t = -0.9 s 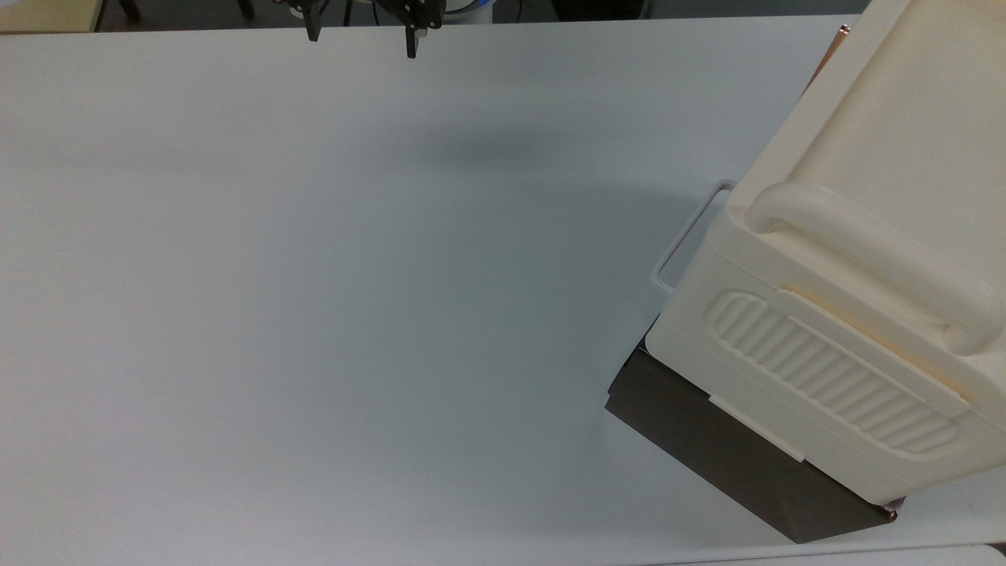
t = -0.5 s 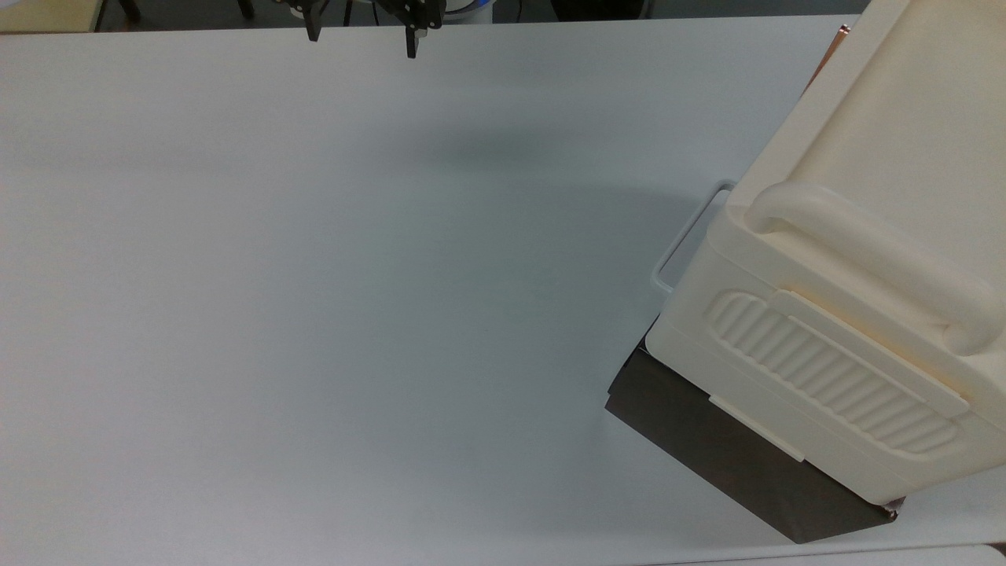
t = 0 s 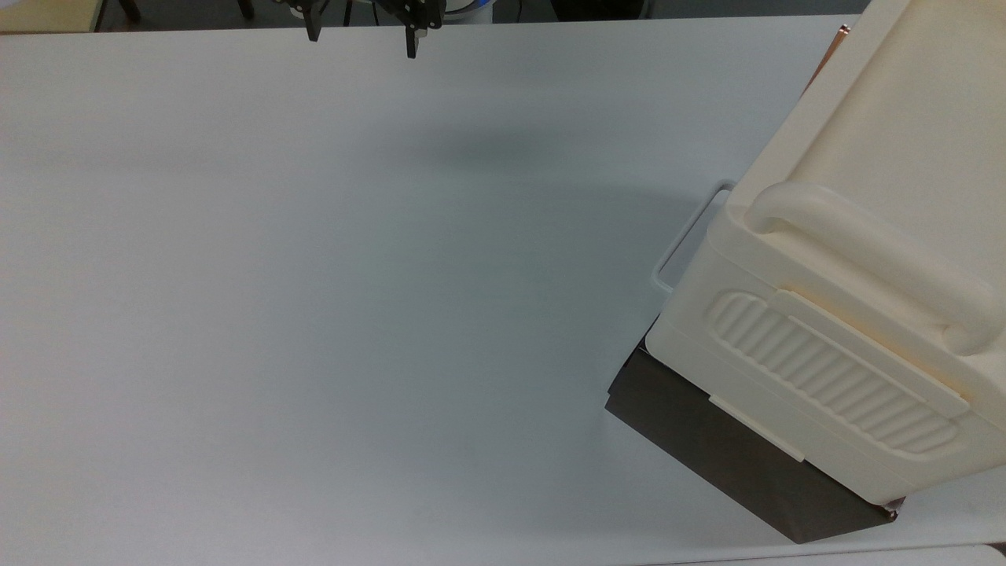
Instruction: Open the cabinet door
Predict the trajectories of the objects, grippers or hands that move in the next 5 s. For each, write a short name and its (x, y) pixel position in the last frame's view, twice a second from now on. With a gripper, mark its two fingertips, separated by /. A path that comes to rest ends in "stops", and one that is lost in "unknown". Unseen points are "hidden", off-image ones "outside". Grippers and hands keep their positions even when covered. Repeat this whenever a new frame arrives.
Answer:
cream cabinet door with orange handle: (780, 140) (780, 140) (780, 140) (780, 140) (780, 140) (780, 140) (766, 133) (737, 122) (713, 116) (707, 116) (696, 119)
black robot gripper: (313, 39)/(412, 57) (345, 45)/(444, 51) (545, 35)/(640, 14) (700, 44)/(778, 1) (774, 59)/(837, 8) (811, 65)/(863, 13) (788, 52)/(833, 8) outside outside outside outside

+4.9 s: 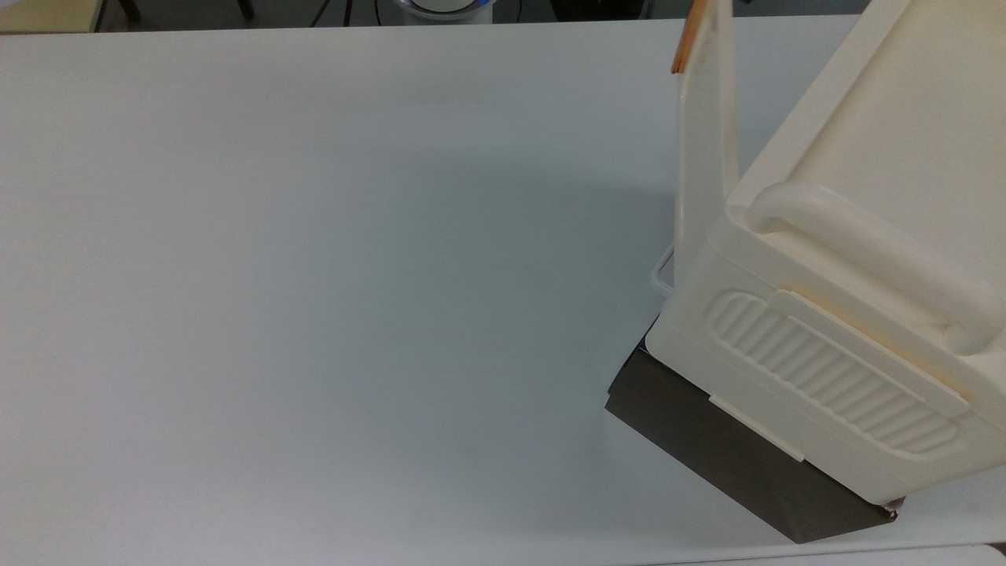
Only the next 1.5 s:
cream cabinet door with orange handle: (706, 116) (631, 138) (584, 180) (553, 209)
black robot gripper: outside (660, 38)/(745, 0) (530, 60)/(624, 29) (432, 77)/(534, 50)

